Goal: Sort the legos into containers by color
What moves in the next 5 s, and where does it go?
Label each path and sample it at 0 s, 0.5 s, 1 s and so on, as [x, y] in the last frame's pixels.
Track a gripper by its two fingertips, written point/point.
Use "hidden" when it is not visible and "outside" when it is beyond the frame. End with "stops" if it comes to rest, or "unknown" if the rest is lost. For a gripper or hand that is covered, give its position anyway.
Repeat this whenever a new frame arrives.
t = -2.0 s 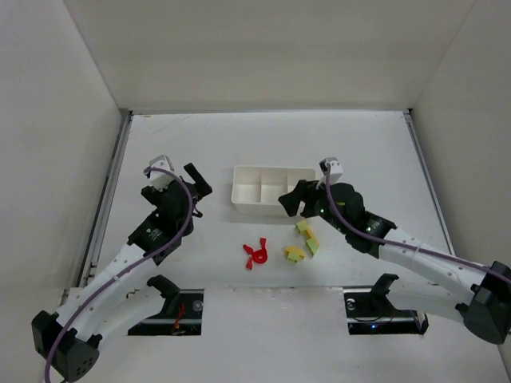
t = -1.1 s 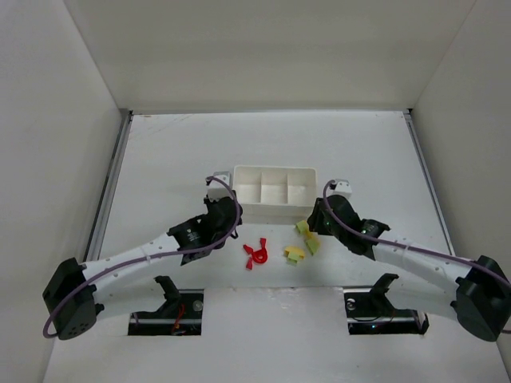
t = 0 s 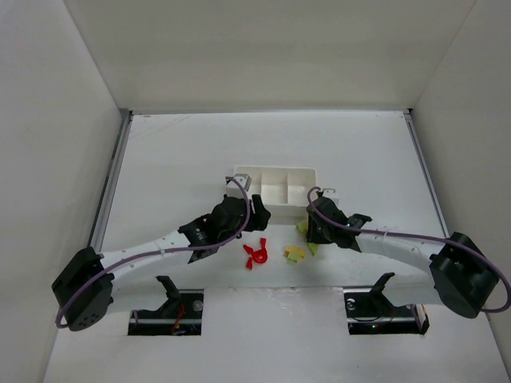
lime green sloped brick: [303, 227] [298, 218] [296, 215] [294, 215] [293, 215] [293, 215] [295, 213] [295, 213] [289, 207] hidden [249, 199]
long yellow brick: [310, 235] [305, 226] [301, 224] [298, 225] [297, 225] [297, 224] [298, 222] [299, 222] [305, 219] [308, 216] [309, 216]
lime green brick: [313, 247] [304, 241] [298, 238] [295, 240] [293, 241] [293, 240] [295, 238] [295, 238] [301, 232] [304, 230] [305, 230]
robot's left gripper: [254, 211]/[269, 213] [262, 214]/[281, 217] [274, 217]/[290, 218] [278, 218]/[295, 219] [285, 215]/[296, 216] [289, 214]/[297, 214] [289, 213]/[298, 212] [292, 213]/[299, 213] [288, 208]/[294, 207] [243, 179]/[250, 175] [238, 180]/[251, 177]
robot's right gripper: [308, 236]/[315, 236] [302, 228]/[307, 228] [298, 226]/[301, 226] [295, 227]/[298, 227] [293, 228]/[296, 228] [294, 227]/[297, 227] [296, 225]/[299, 225] [297, 225]/[300, 225] [304, 219]/[306, 220] [307, 218]/[309, 218] [308, 217]/[310, 218]

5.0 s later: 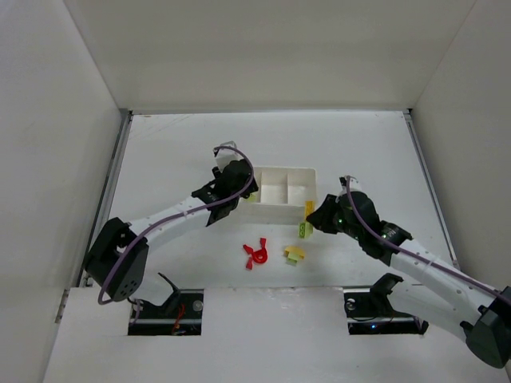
long yellow brick: [309, 216] [307, 213] [303, 211] [302, 211] [303, 209] [300, 207] [301, 207] [308, 206] [309, 202] [307, 195] [305, 194]
lime green brick: [305, 230] [302, 227] [299, 224] [298, 224] [299, 222] [296, 219] [289, 213] [267, 191] [255, 177] hidden [255, 188]
robot's left gripper: [237, 182]/[252, 178] [259, 194]/[272, 194] [282, 229]/[299, 238] [290, 224]/[304, 230] [294, 223]/[303, 227] [292, 220]/[300, 224] [293, 218]/[300, 219] [272, 195]/[279, 195] [247, 180]/[257, 178] [239, 187]/[257, 185] [245, 193]/[263, 193]
robot's right gripper: [308, 217]/[310, 218] [305, 214]/[308, 214] [301, 212]/[304, 213] [300, 213]/[303, 214] [300, 212]/[302, 212] [299, 208]/[302, 209] [304, 207]/[306, 207] [309, 206]/[311, 207] [309, 205]/[311, 206] [306, 192]/[309, 193] [302, 186]/[313, 188]

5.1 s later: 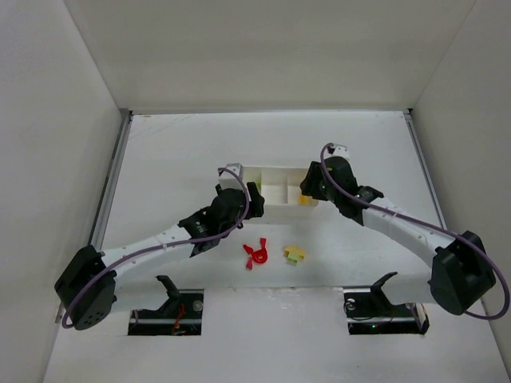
rounded yellow brick: [295, 252] [295, 252] [295, 252] [294, 252] [292, 253] [291, 251] [290, 251] [288, 250] [287, 247] [289, 237] [289, 234]
small light green brick: [293, 259] [293, 259] [293, 259] [292, 259] [288, 257] [285, 252] [284, 251] [283, 250] [281, 247] hidden hidden
robot's left gripper: [245, 198]/[263, 198] [262, 213]/[272, 215] [271, 230]/[275, 232] [282, 265]/[285, 267] [283, 262]/[286, 264] [278, 243]/[282, 245] [266, 227]/[272, 228] [267, 229]/[276, 230] [266, 235]/[278, 237] [273, 236]/[287, 238] [279, 234]/[290, 234]
robot's right gripper: [302, 184]/[314, 187] [298, 224]/[302, 223] [303, 249]/[309, 249] [310, 244]/[311, 244] [298, 256]/[299, 257] [293, 256]/[305, 256] [287, 256]/[300, 254] [288, 257]/[295, 256] [286, 254]/[290, 253] [287, 246]/[292, 245] [287, 246]/[291, 245]

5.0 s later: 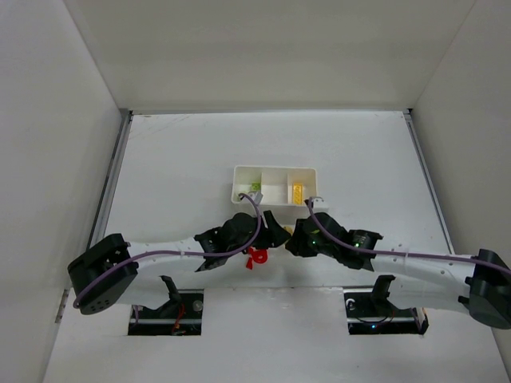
rounded yellow brick: [289, 234] [291, 232] [293, 228] [297, 225] [302, 223] [302, 224] [304, 207] [305, 193] [299, 195] stops
small light green brick: hidden [285, 232] [287, 231] [287, 229] [276, 215] [256, 184] hidden hidden [252, 201] stops
robot's left gripper: [279, 234]/[290, 234] [281, 232]/[289, 231] [282, 229]/[289, 228] [284, 228]/[291, 227] [279, 223]/[285, 222] [248, 176]/[256, 173] [243, 184]/[255, 183] [240, 180]/[258, 179] [218, 212]/[235, 211] [218, 222]/[231, 221] [221, 227]/[233, 226]
robot's right gripper: [287, 245]/[291, 245] [288, 243]/[292, 243] [290, 239]/[294, 240] [295, 236]/[299, 237] [299, 233]/[303, 233] [300, 234]/[303, 235] [301, 222]/[305, 223] [305, 195]/[309, 196] [299, 182]/[309, 183] [266, 243]/[280, 239] [262, 242]/[273, 240]

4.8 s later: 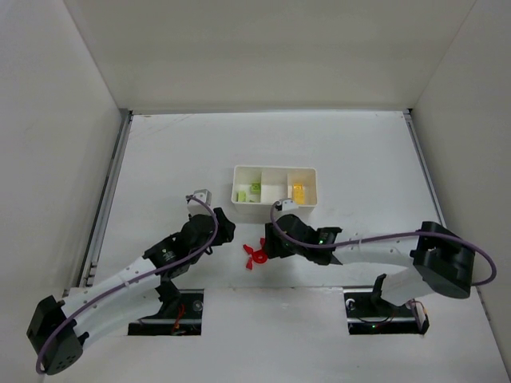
small red lego piece: [263, 243] hidden hidden [276, 197] stops
robot's left gripper: [221, 226]/[233, 224] [221, 228]/[233, 227] [223, 235]/[236, 233] [228, 241]/[243, 239] [238, 241]/[252, 240] [239, 245]/[252, 244] [243, 250]/[257, 249] [245, 247]/[254, 246] [245, 239]/[250, 238] [251, 184]/[257, 183] [270, 179]/[279, 178]
robot's right gripper: [264, 248]/[276, 244] [260, 241]/[268, 239] [260, 222]/[264, 221] [275, 182]/[282, 182] [278, 185]/[290, 185] [283, 213]/[295, 211] [275, 224]/[287, 221] [274, 225]/[285, 222] [283, 218]/[294, 216] [289, 223]/[300, 222] [283, 239]/[294, 235]

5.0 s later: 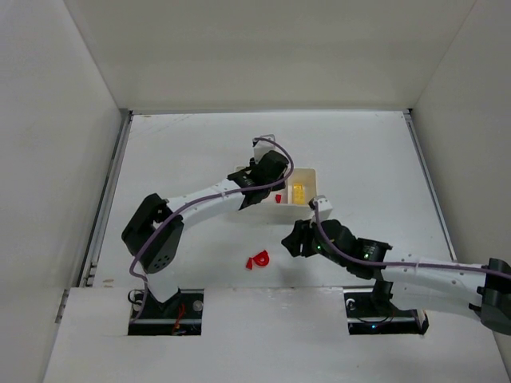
red arch lego piece: [261, 259] [261, 259] [261, 259] hidden hidden hidden hidden [271, 199] stops
robot's left gripper: [269, 179]/[280, 178] [241, 180]/[253, 178] [219, 222]/[232, 220] [219, 227]/[232, 226] [218, 231]/[233, 229] [225, 240]/[242, 240] [238, 253]/[255, 257] [243, 259]/[257, 264] [250, 258]/[255, 260] [264, 184]/[269, 184] [272, 178]/[279, 179]
robot's right gripper: [282, 240]/[294, 237] [263, 257]/[278, 252] [253, 258]/[270, 252] [254, 256]/[270, 250] [259, 256]/[271, 250] [266, 221]/[279, 218] [272, 181]/[286, 180] [273, 177]/[291, 175] [288, 192]/[305, 190] [303, 199]/[320, 200] [327, 199]/[340, 203]

